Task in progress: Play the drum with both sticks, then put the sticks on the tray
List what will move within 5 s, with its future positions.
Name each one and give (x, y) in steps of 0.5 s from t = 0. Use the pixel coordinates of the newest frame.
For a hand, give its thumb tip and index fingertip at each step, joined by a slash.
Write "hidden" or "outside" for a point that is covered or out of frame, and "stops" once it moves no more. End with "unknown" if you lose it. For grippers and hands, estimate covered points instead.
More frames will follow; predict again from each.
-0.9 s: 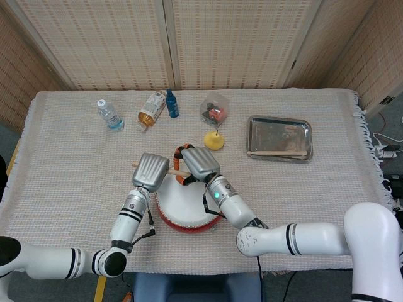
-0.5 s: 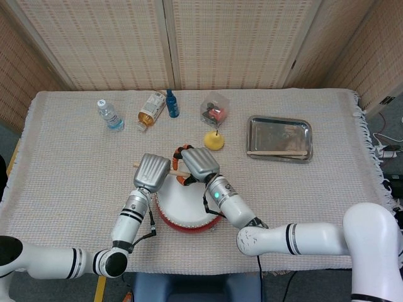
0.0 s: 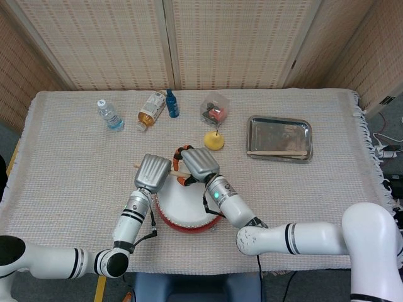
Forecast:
wooden drumstick: (167, 172) (165, 171) (164, 170) (163, 169) (162, 167) (165, 164) (170, 162) (190, 155) (222, 148) (255, 143) (272, 139)
left hand: (164, 174)/(163, 170) (162, 172)/(162, 169) (163, 172)/(164, 165) (163, 172)/(170, 154) (161, 171)/(175, 139) (157, 172)/(173, 140) (149, 173)/(166, 135) (127, 169)/(138, 130) (109, 170)/(116, 130) (96, 173)/(100, 133) (89, 172)/(91, 132)
right hand: (178, 179)/(176, 171) (178, 177)/(179, 172) (177, 175)/(181, 172) (176, 173)/(180, 171) (174, 172)/(179, 170) (176, 170)/(181, 169) (178, 167)/(183, 166) (199, 162)/(204, 160) (230, 157)/(236, 155) (262, 152)/(269, 150) (277, 147)/(282, 145)

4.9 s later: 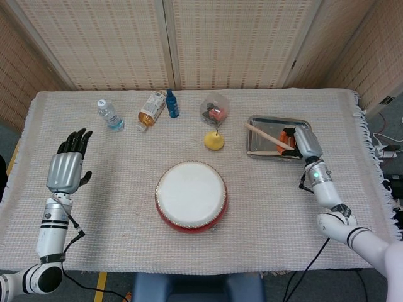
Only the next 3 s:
wooden drumstick: (272, 138) (273, 141) (278, 142) (285, 138) (288, 138) (288, 142) (288, 142)
left hand: (90, 172)/(92, 131) (86, 173)/(86, 132) (82, 174)/(81, 133) (78, 174)/(77, 133) (71, 177)/(69, 135) (58, 189)/(54, 147) (49, 201)/(43, 159)
right hand: (277, 147)/(283, 145) (275, 147)/(280, 144) (280, 147)/(283, 143) (285, 145)/(290, 125) (291, 151)/(295, 117) (307, 175)/(314, 135) (326, 196)/(338, 154)

